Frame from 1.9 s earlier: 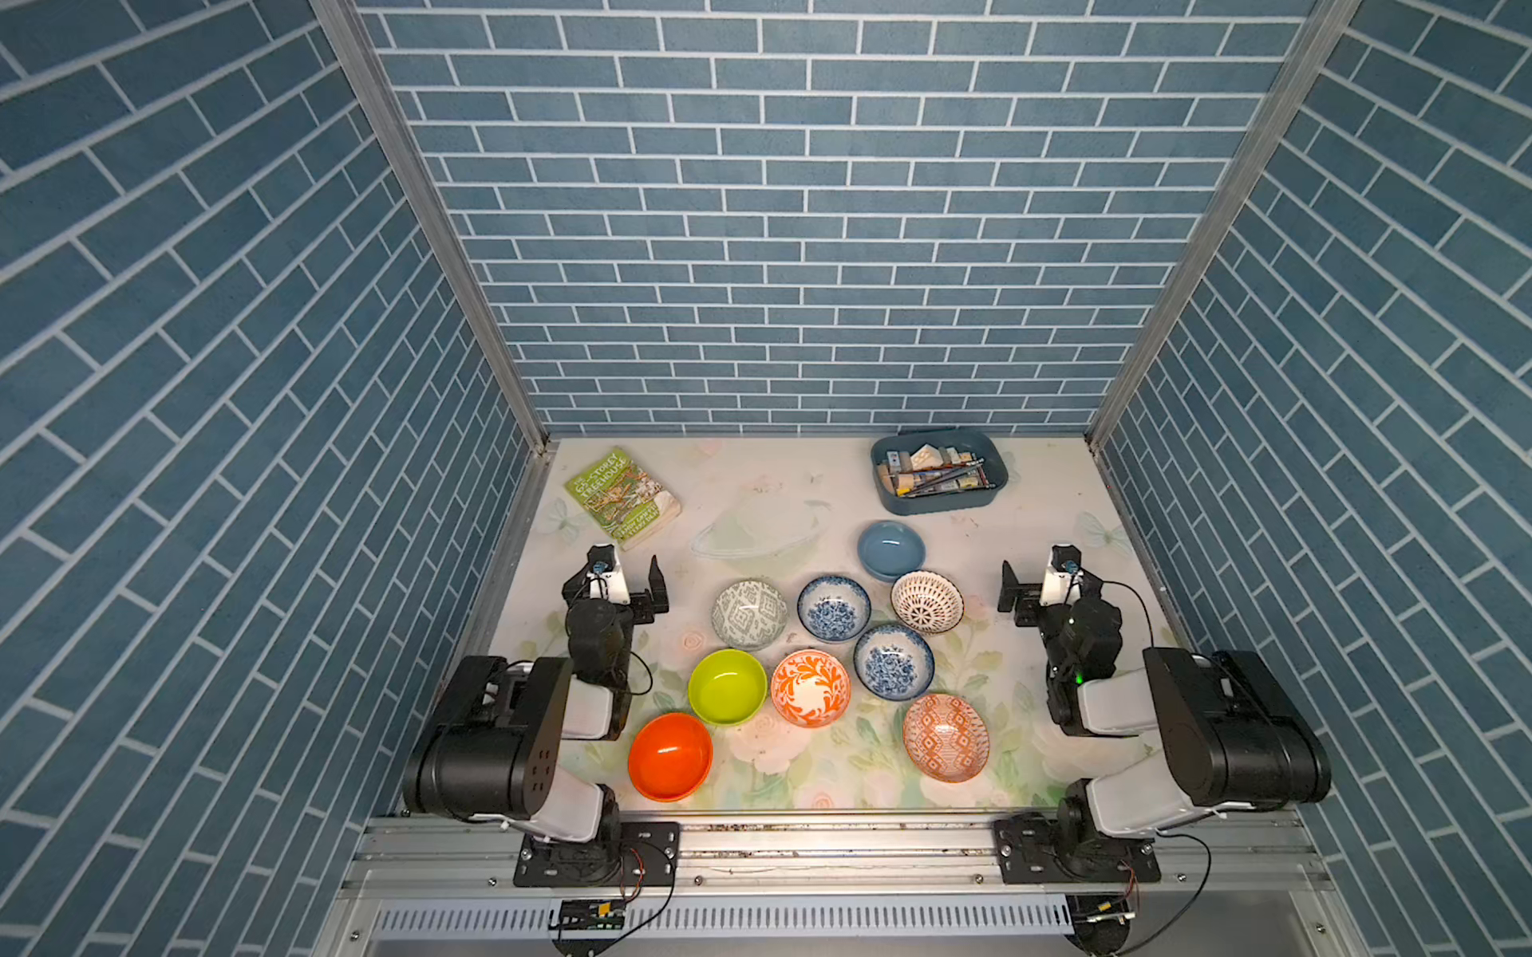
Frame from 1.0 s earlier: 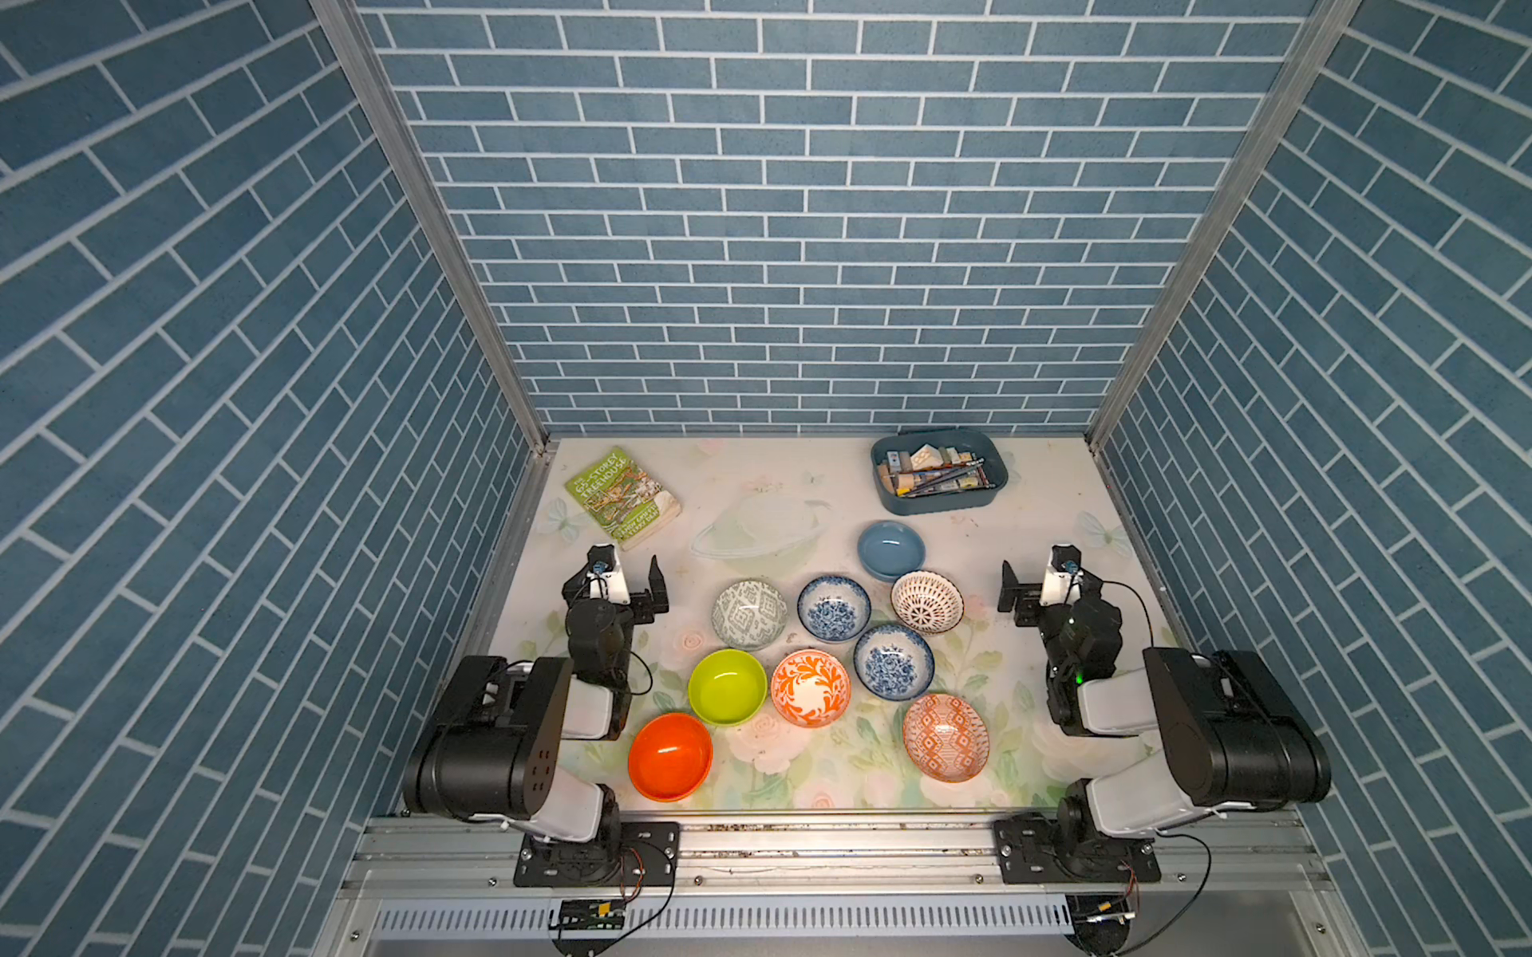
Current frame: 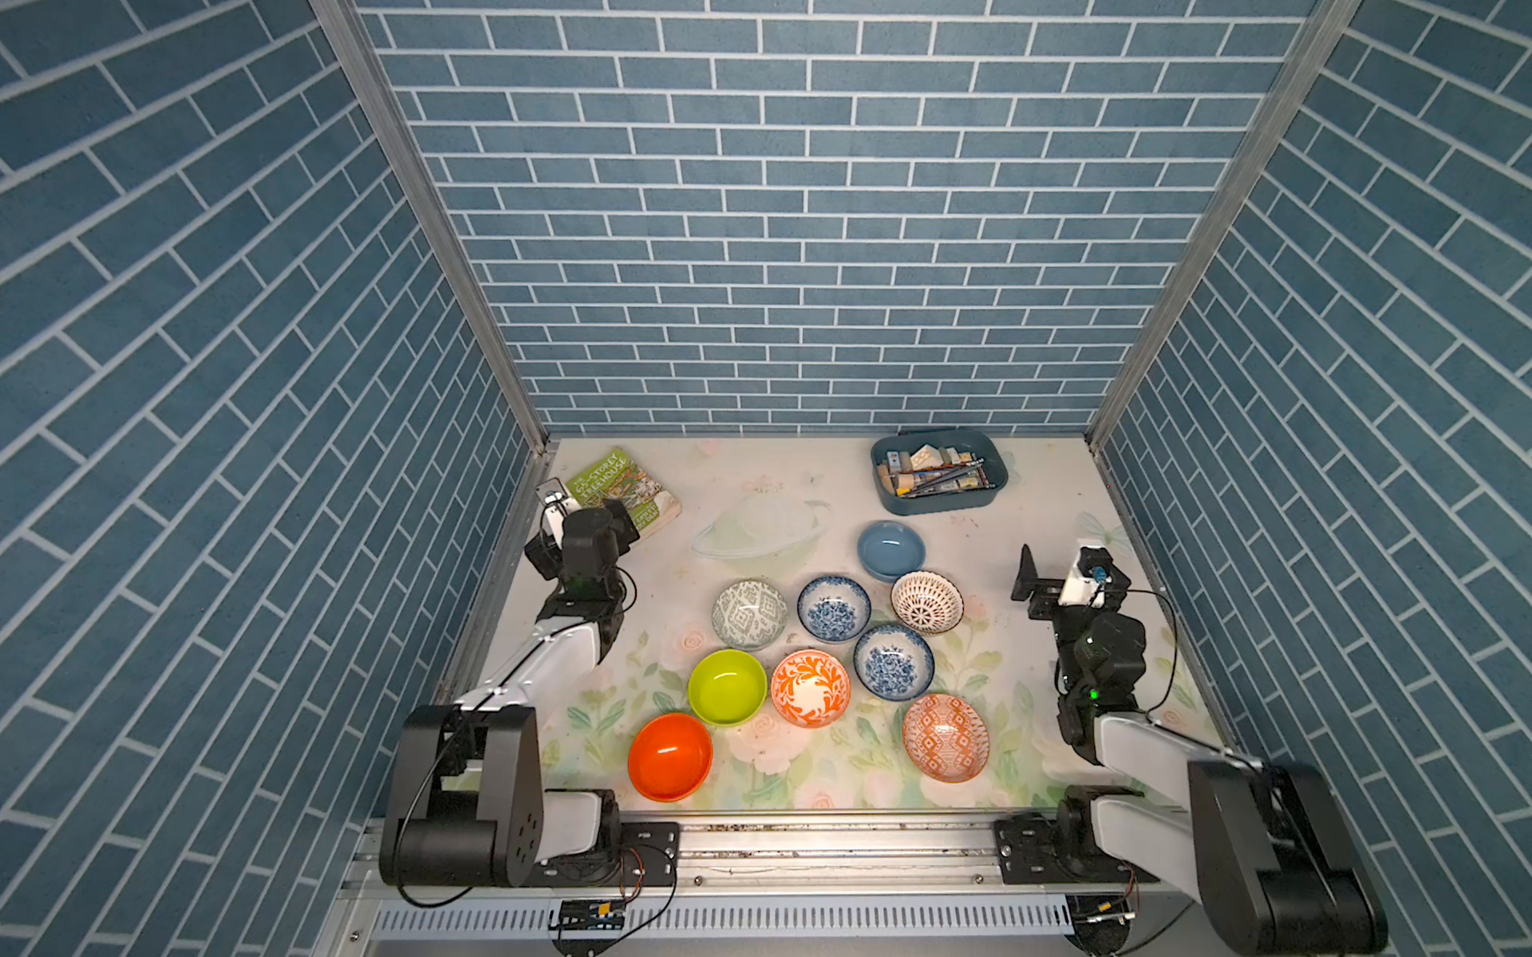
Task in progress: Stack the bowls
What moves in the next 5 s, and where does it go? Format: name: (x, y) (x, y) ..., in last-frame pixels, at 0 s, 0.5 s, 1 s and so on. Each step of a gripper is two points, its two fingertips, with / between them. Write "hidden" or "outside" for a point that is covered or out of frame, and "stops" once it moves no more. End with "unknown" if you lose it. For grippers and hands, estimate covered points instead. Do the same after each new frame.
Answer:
grey-green patterned bowl: (749, 612) (749, 612) (749, 612) (750, 609) (753, 600) (749, 586) (750, 572) stops
robot's left gripper: (544, 531)/(604, 502) (561, 530)/(621, 501) (663, 595)/(715, 575) (698, 612)/(732, 599) (715, 607)/(727, 603) (715, 591)/(720, 589) (720, 574)/(724, 572) (716, 572)/(738, 563) (698, 575)/(750, 556) (712, 589)/(760, 572) (714, 587)/(761, 570)
robot's right gripper: (1025, 547)/(1091, 551) (968, 512)/(1007, 528) (864, 570)/(918, 574) (867, 569)/(920, 574) (865, 573)/(918, 577) (864, 575)/(916, 579) (861, 574)/(913, 578) (859, 574)/(912, 577) (856, 562)/(889, 565) (857, 577)/(879, 579) (855, 592)/(871, 594)

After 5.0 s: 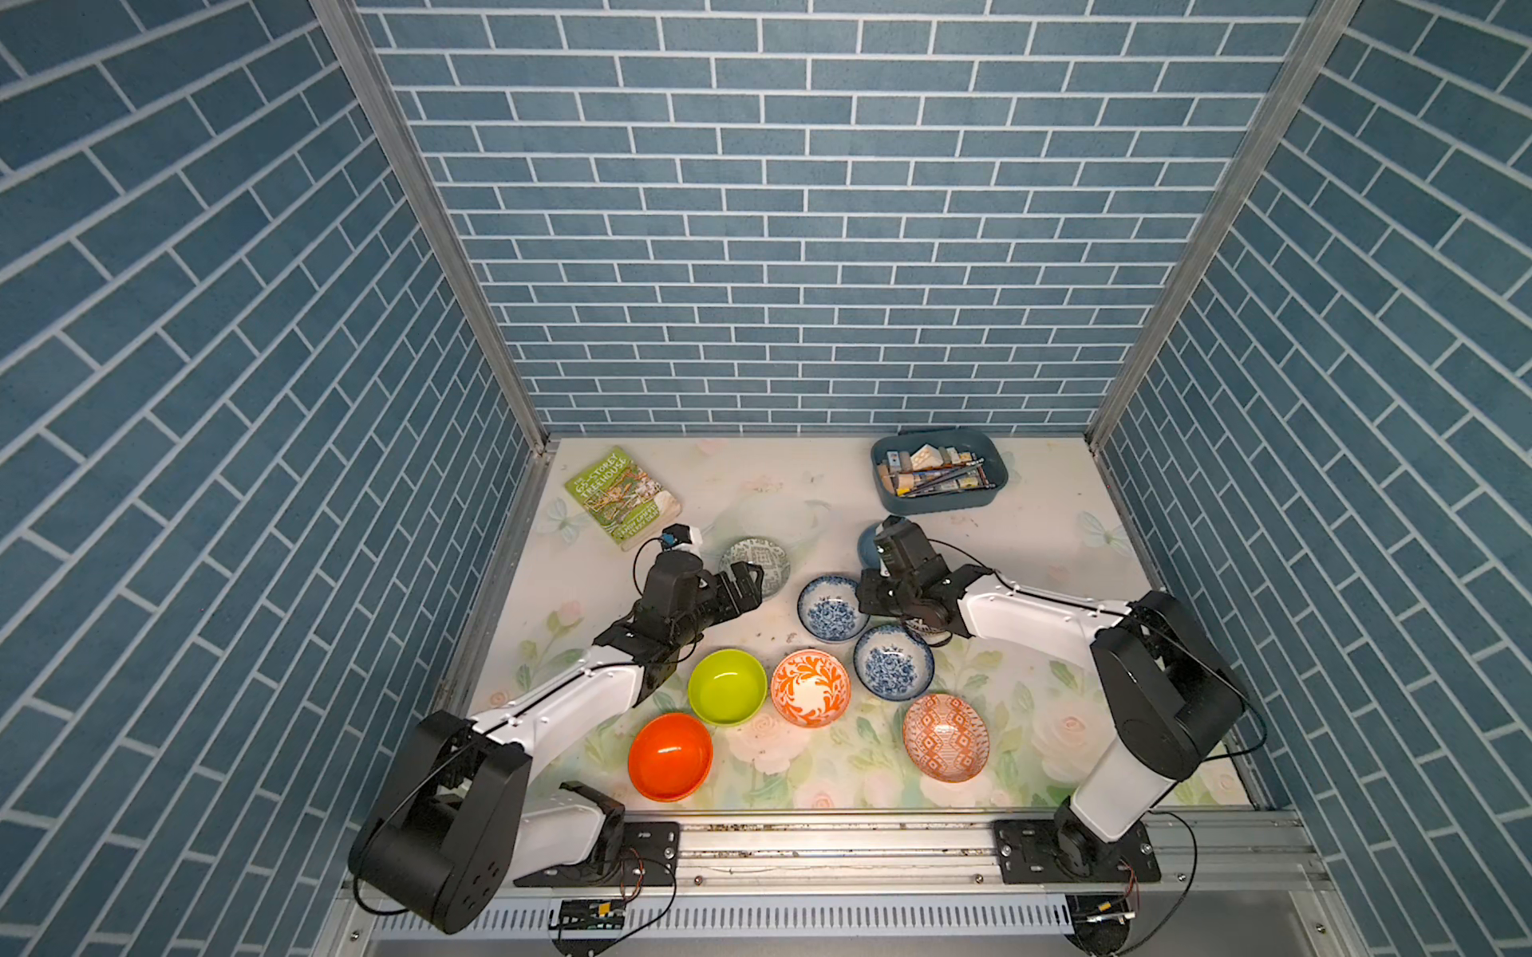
white bowl with brown pattern: (926, 603) (926, 603) (926, 603) (926, 603) (934, 603) (923, 595) (885, 574) (837, 557) (783, 548) (752, 556) (751, 563)
robot's left gripper: (714, 587)/(761, 570) (714, 587)/(761, 569) (713, 585)/(761, 568) (714, 583)/(761, 566) (715, 584)/(762, 567) (715, 583)/(763, 567) (787, 543)/(838, 537) (765, 561)/(820, 551) (646, 602)/(691, 569) stops
robot's right gripper: (855, 592)/(871, 594) (858, 586)/(883, 588) (939, 571)/(971, 584) (952, 601)/(978, 614) (952, 610)/(965, 617) (971, 610)/(975, 611) (928, 561)/(932, 562) (867, 558)/(871, 558) (805, 532)/(809, 531) (777, 552)/(781, 551) (775, 556)/(779, 555)

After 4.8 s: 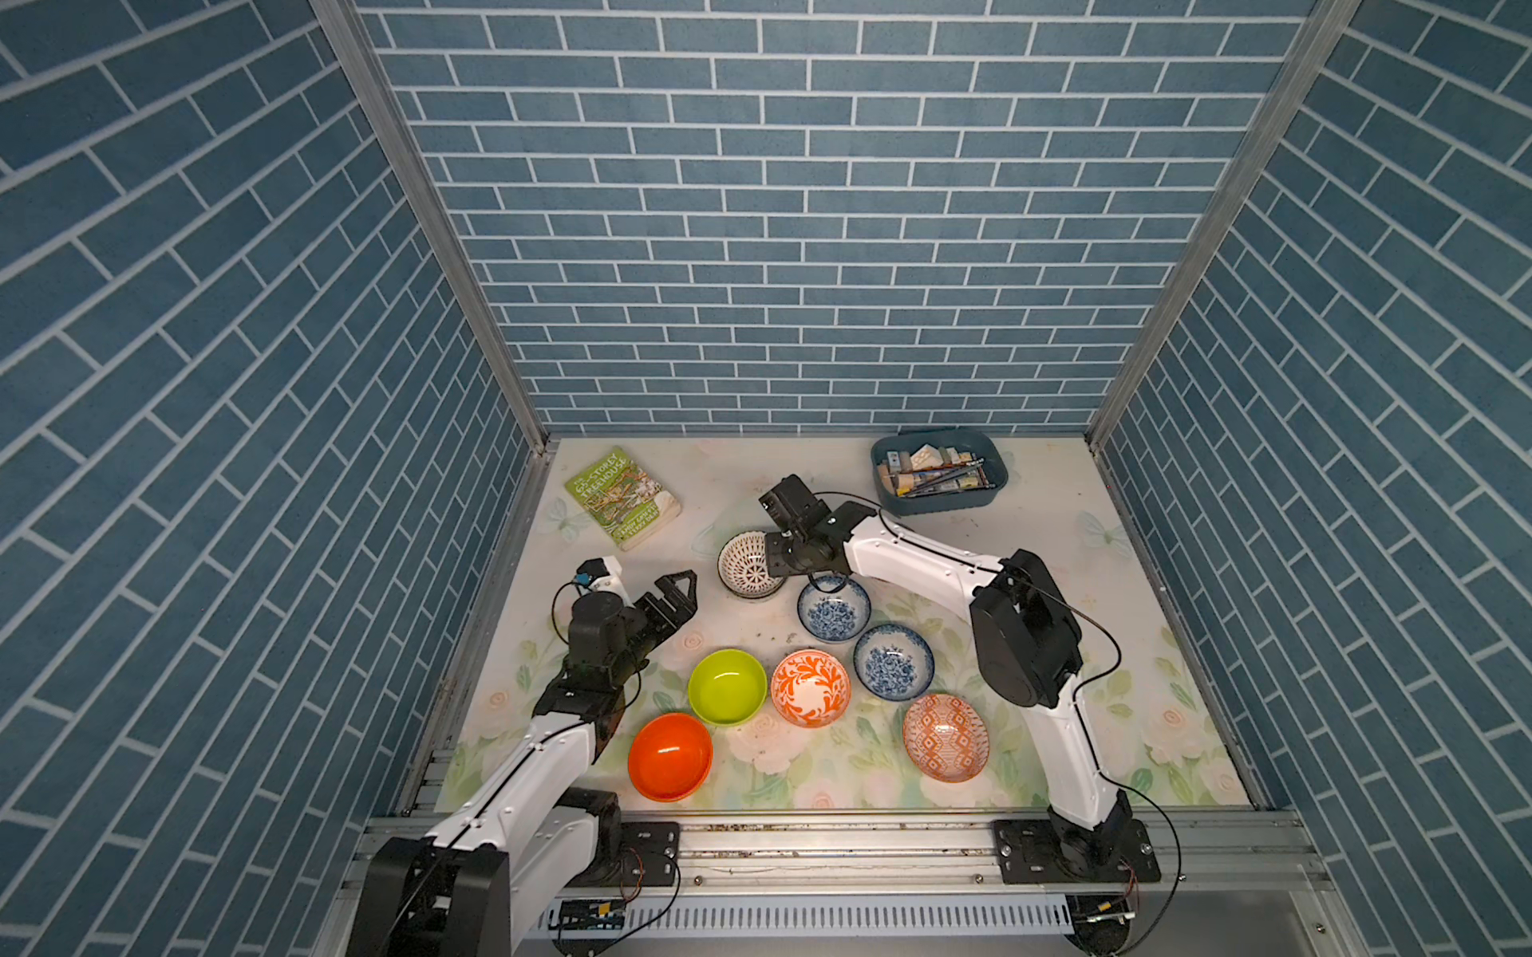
robot's right gripper: (778, 558)/(782, 558) (775, 560)/(779, 559) (774, 560)/(780, 559) (766, 560)/(784, 558) (775, 547)/(793, 546) (801, 546)/(820, 545) (863, 569)/(884, 570) (859, 588)/(878, 589) (855, 599)/(871, 600) stops

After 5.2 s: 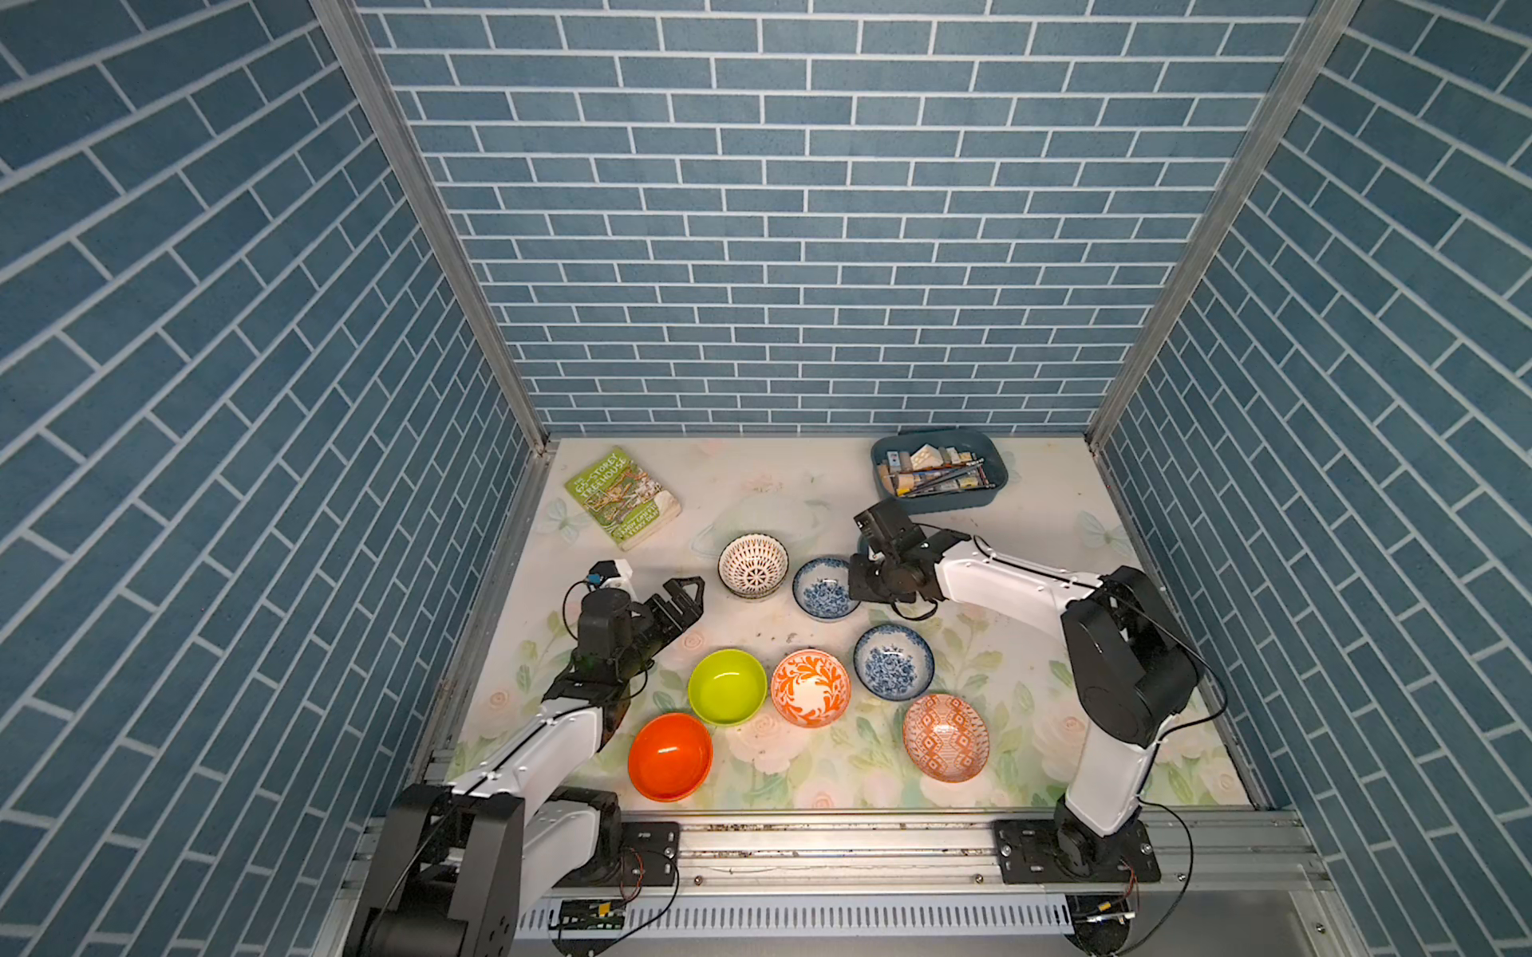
blue floral bowl: (893, 660) (893, 660) (893, 660) (893, 660) (893, 660) (893, 660) (893, 658) (879, 608) (849, 573) (831, 564) (827, 566)
robot's right gripper: (859, 586)/(862, 586) (857, 574)/(860, 574) (852, 571)/(866, 573) (869, 567)/(891, 570) (908, 638)/(934, 642) (914, 664)/(933, 666) (920, 663)/(924, 664) (914, 617)/(918, 618) (873, 564)/(877, 564) (858, 560)/(862, 560) (854, 565)/(857, 566)

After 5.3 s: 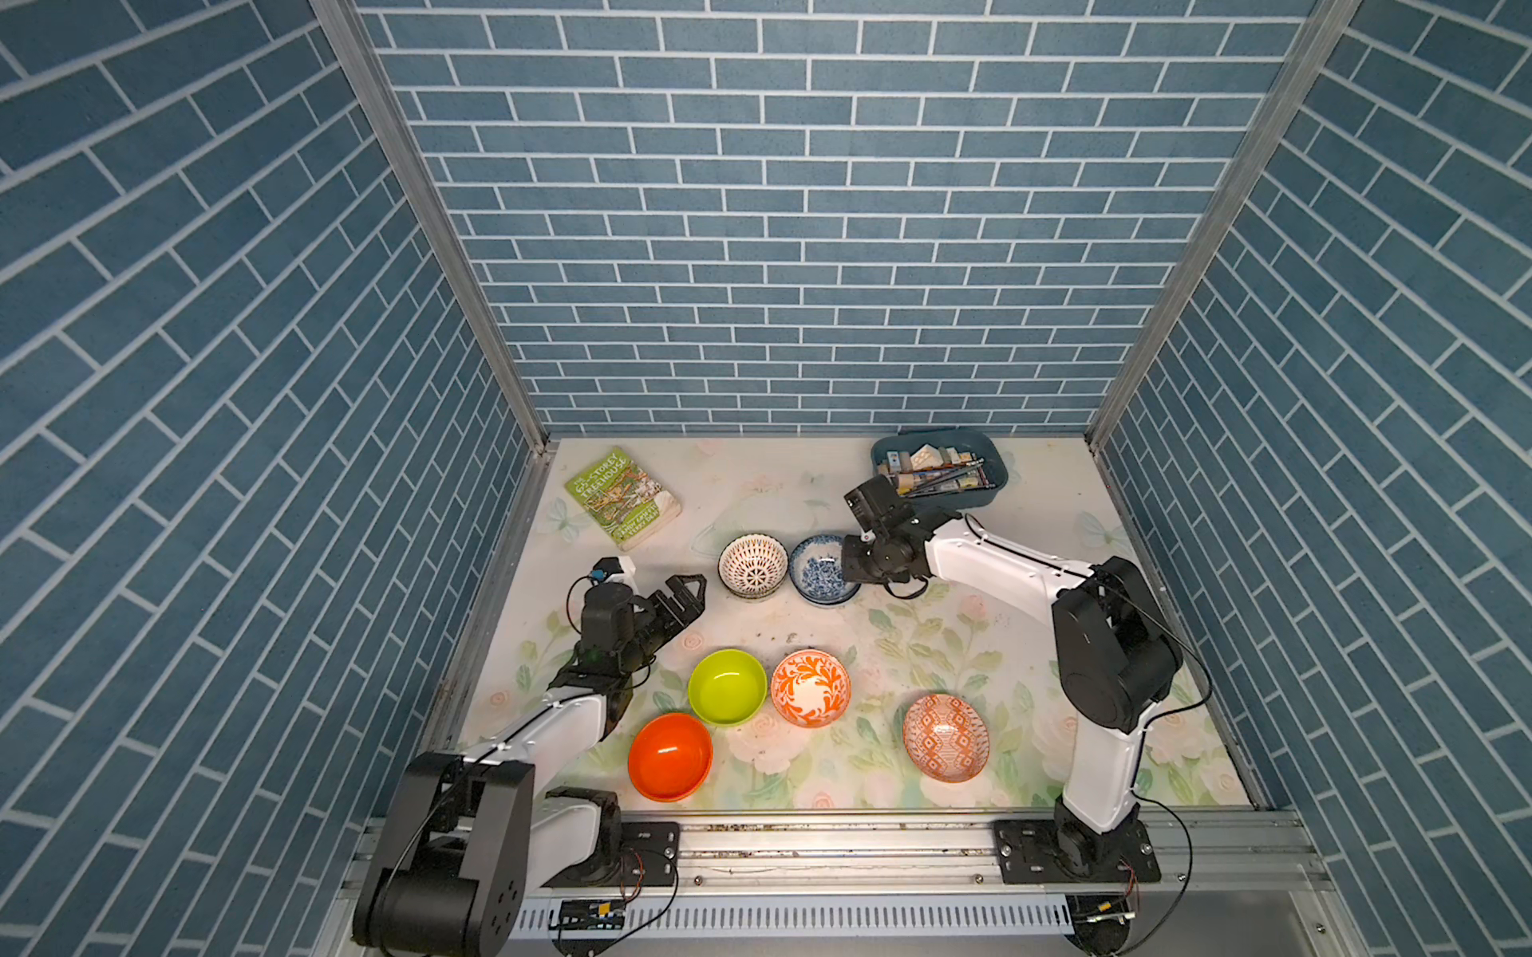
robot's right gripper: (852, 568)/(856, 569) (849, 569)/(858, 569) (853, 572)/(866, 573) (855, 573)/(858, 573) (853, 572)/(856, 572) (852, 573)/(855, 573) (847, 578)/(860, 580) (871, 559)/(894, 565) (924, 555)/(947, 566) (911, 550)/(930, 559) (917, 573)/(920, 574)

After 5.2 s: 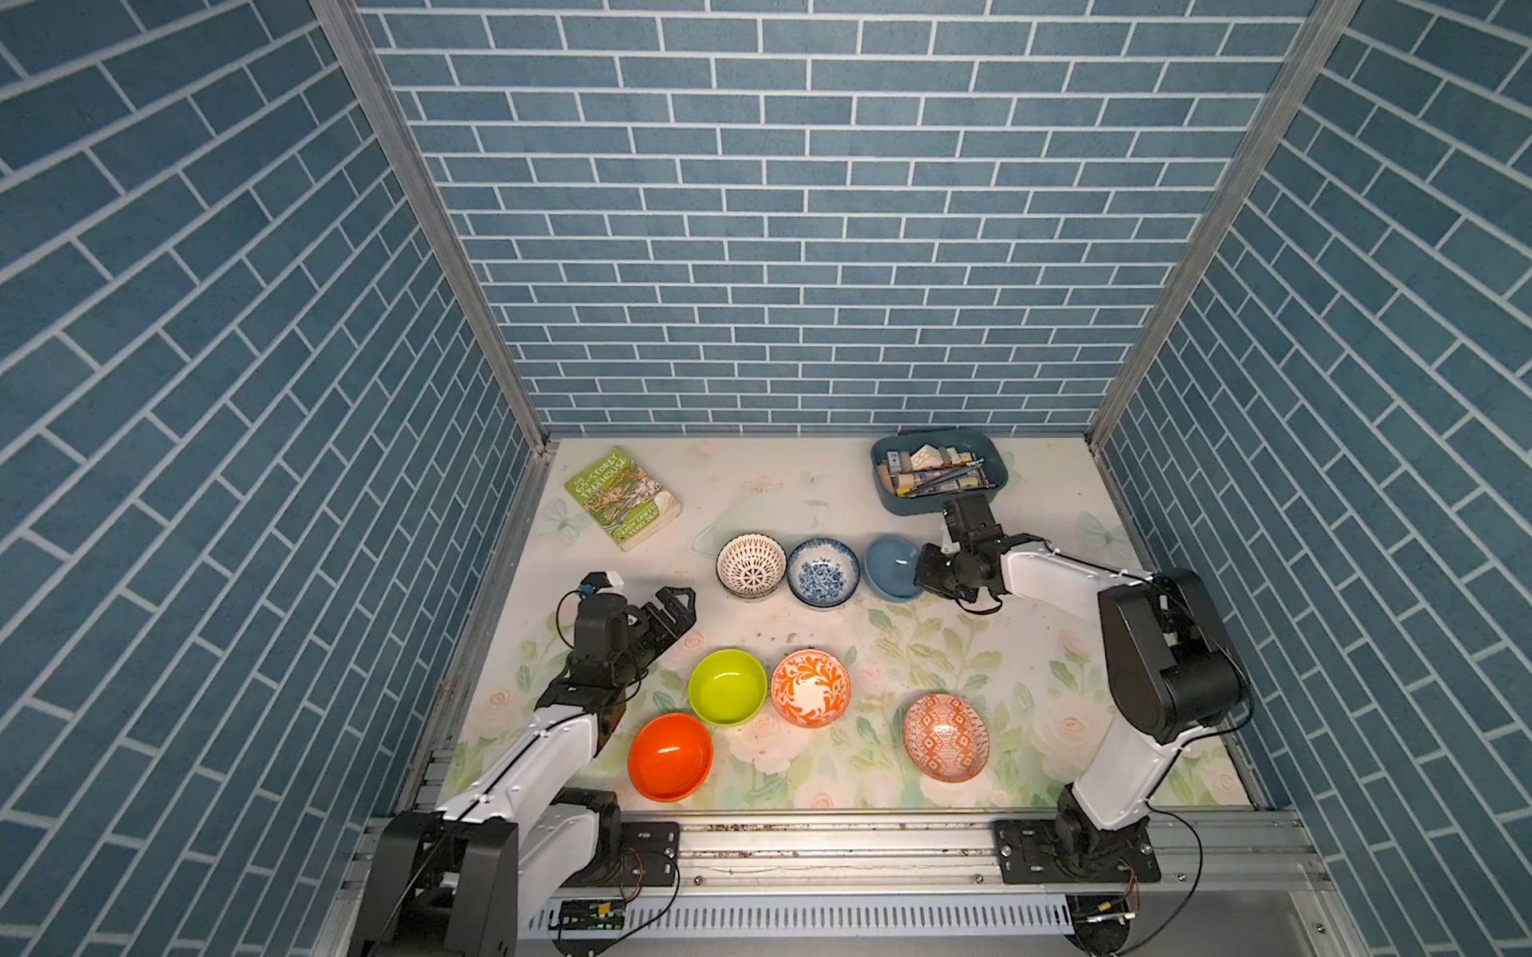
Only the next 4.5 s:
robot's left gripper: (656, 626)/(692, 592) (657, 623)/(693, 590) (658, 623)/(694, 591) (658, 622)/(694, 590) (658, 628)/(698, 596) (669, 666)/(714, 644) (670, 661)/(719, 643) (680, 669)/(726, 655) (684, 673)/(722, 663) (694, 669)/(716, 664)

